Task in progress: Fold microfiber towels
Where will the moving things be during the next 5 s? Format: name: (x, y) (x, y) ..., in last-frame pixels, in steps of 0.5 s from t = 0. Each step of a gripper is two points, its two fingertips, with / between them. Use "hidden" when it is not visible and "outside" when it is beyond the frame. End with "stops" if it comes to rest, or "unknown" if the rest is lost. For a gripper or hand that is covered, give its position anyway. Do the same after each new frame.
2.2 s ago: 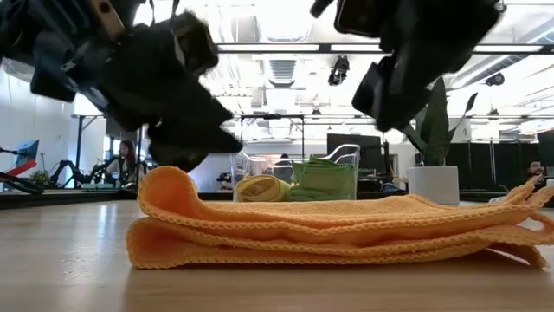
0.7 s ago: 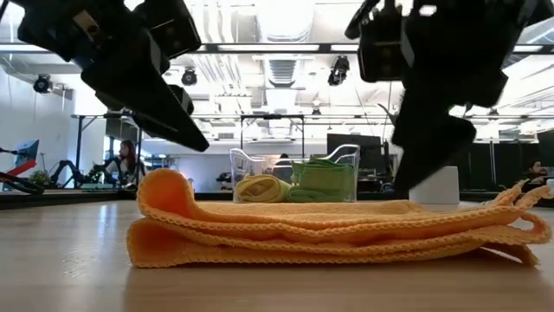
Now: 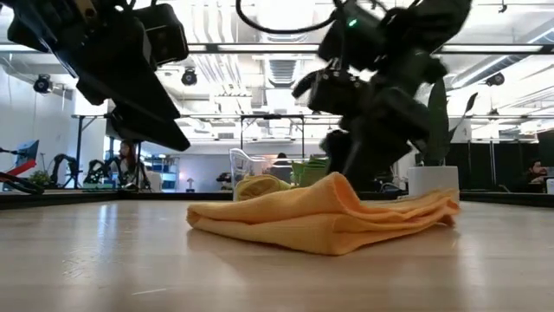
orange microfiber towel: (325, 218) (322, 218) (362, 220) (401, 221) (433, 223) (433, 223) (433, 223) (434, 223) (438, 225) (441, 226) (444, 227)
robot's left gripper: (187, 144)/(179, 118) (185, 138)/(178, 109) (208, 175)/(177, 165) (212, 232)/(172, 205) (352, 137)/(357, 73) (270, 198)/(292, 159) (266, 220)/(289, 189) (290, 226)/(316, 204) (305, 231)/(324, 214) (306, 229)/(321, 216) (313, 223)/(314, 222)
robot's right gripper: (344, 198)/(326, 201) (300, 194)/(282, 202) (312, 83)/(324, 126) (419, 9)/(437, 74) (500, 71)/(552, 149) (488, 45)/(517, 128) (491, 6)/(510, 96) outside/(509, 74) outside/(520, 67) outside/(519, 69) (450, 54)/(482, 137)

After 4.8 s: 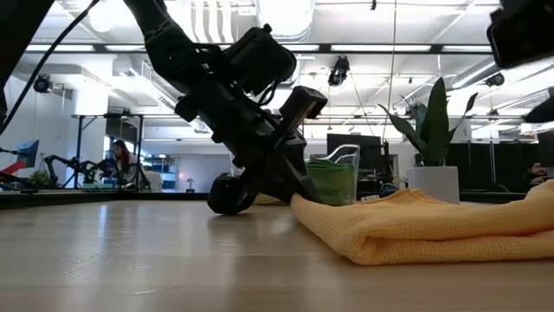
orange microfiber towel: (443, 227) (447, 228) (439, 222) (437, 216) (436, 213) (430, 202) (425, 197) (428, 214) (430, 201) (443, 188) (481, 204)
robot's left gripper: (312, 224)/(313, 223) (314, 214)/(316, 213) (336, 166)/(337, 165) (345, 131)/(346, 129) (347, 125)/(348, 123) (374, 63)/(374, 61) (367, 55)/(367, 52) (369, 114)/(370, 112) (394, 46)/(394, 42) (402, 48)/(403, 44) (536, 84)/(539, 78)
robot's right gripper: (501, 26)/(529, 115) (416, 135)/(458, 201) (430, 163)/(476, 225) (427, 148)/(469, 210) (423, 100)/(455, 158) (444, 49)/(468, 117) (466, 6)/(485, 85) outside/(490, 52) outside/(505, 84) outside/(527, 63) outside

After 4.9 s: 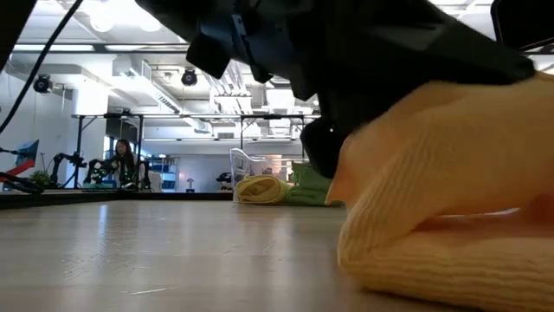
orange microfiber towel: (480, 201) (483, 211) (485, 208) (487, 207) (489, 205) (489, 205) (489, 205) (489, 205) (490, 209) (493, 207) (499, 209)
robot's left gripper: (526, 69)/(528, 63) outside outside outside outside (323, 101)/(329, 24) (164, 153)/(141, 96) (104, 121)/(71, 70) (86, 126)/(48, 77) (87, 121)/(49, 70) (85, 127)/(47, 77)
robot's right gripper: outside (534, 26)/outside (526, 69)/(552, 163) outside outside outside/(552, 85) (353, 29)/(392, 85) (294, 142)/(341, 156) (325, 192)/(347, 190) (351, 176)/(351, 176) (375, 123)/(375, 123)

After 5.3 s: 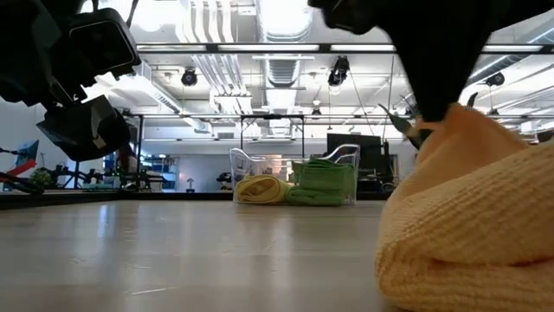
orange microfiber towel: (504, 218) (511, 232) (515, 230) (514, 229) (513, 230) (511, 234) (509, 238) (507, 237) (507, 237) (507, 237) (524, 250)
robot's left gripper: (84, 137)/(45, 90) (88, 133)/(49, 86) (91, 127)/(52, 78) (125, 97)/(84, 42) (390, 34)/outside outside outside (340, 1)/outside (90, 148)/(42, 85) (83, 145)/(46, 86) (91, 140)/(57, 80)
robot's right gripper: (429, 115)/(429, 115) (517, 149)/(517, 149) outside (493, 13)/(522, 49) (505, 141)/(526, 175) (516, 195)/(535, 217) (545, 196)/outside outside outside outside outside

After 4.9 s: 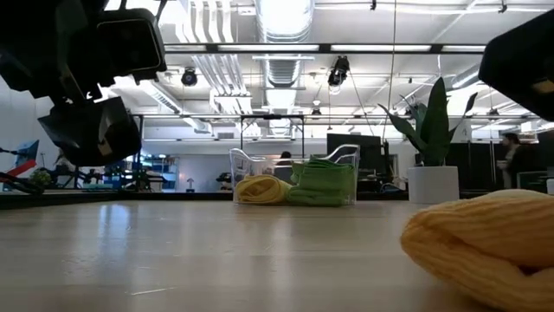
orange microfiber towel: (525, 250) (524, 250) (514, 197) (385, 43) (287, 57) (278, 96) (268, 125) (256, 140) (262, 153) (267, 166) (269, 162)
robot's left gripper: (88, 139)/(53, 78) (92, 140)/(61, 80) (94, 141)/(64, 82) (104, 117)/(68, 54) (120, 71)/(92, 19) (169, 64)/(160, 29) (195, 74)/(196, 48) stops
robot's right gripper: outside outside outside outside outside (286, 67)/(286, 68) (267, 101)/(267, 102) (253, 113)/(253, 113) (259, 133)/(259, 133) (272, 154)/(273, 156) (273, 137)/(277, 144)

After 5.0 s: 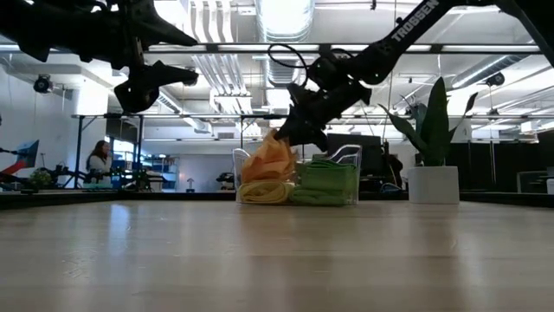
orange microfiber towel: (269, 162) (268, 168) (268, 168) (269, 172) (276, 174) stops
robot's left gripper: (197, 74)/(197, 45) (196, 72)/(195, 43) (194, 79)/(193, 50) (192, 83)/(191, 55) (192, 83)/(191, 55) (194, 97)/(195, 69) (205, 99)/(206, 70) (220, 98)/(222, 69) (231, 94)/(233, 65) (247, 116)/(255, 102) (275, 142)/(281, 135)
robot's right gripper: (273, 137)/(277, 144) (278, 132)/(283, 137) (277, 133)/(279, 137) (285, 161)/(288, 162) (296, 163)/(299, 164) (297, 155)/(294, 155) (287, 150)/(285, 149) (290, 166)/(292, 165) (298, 175)/(299, 173) (298, 105)/(300, 111) (314, 77)/(316, 84)

